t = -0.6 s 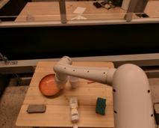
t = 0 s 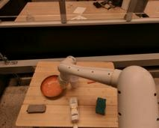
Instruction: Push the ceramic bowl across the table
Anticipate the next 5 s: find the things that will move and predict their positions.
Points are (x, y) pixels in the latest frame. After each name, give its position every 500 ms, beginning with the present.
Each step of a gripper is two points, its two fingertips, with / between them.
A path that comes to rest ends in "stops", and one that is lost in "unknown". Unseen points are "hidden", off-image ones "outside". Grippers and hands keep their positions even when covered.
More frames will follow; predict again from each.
orange ceramic bowl: (52, 86) (54, 87) (55, 88) (56, 89) (57, 89) (58, 88) (59, 88) (59, 88) (60, 87) (61, 87) (62, 86)
translucent white plastic cup: (74, 81) (75, 81) (76, 80) (77, 80) (78, 80) (78, 79) (79, 79) (79, 79) (80, 78) (81, 77) (81, 77)
robot's right gripper: (64, 87)/(63, 88) (68, 87)/(67, 87) (69, 86)/(66, 86) (69, 86)/(67, 86) (69, 86)/(68, 86) (70, 85)/(69, 86) (71, 85)/(70, 85) (71, 84)/(70, 84) (72, 84)/(70, 84) (73, 83)/(72, 83) (74, 82)/(73, 82)

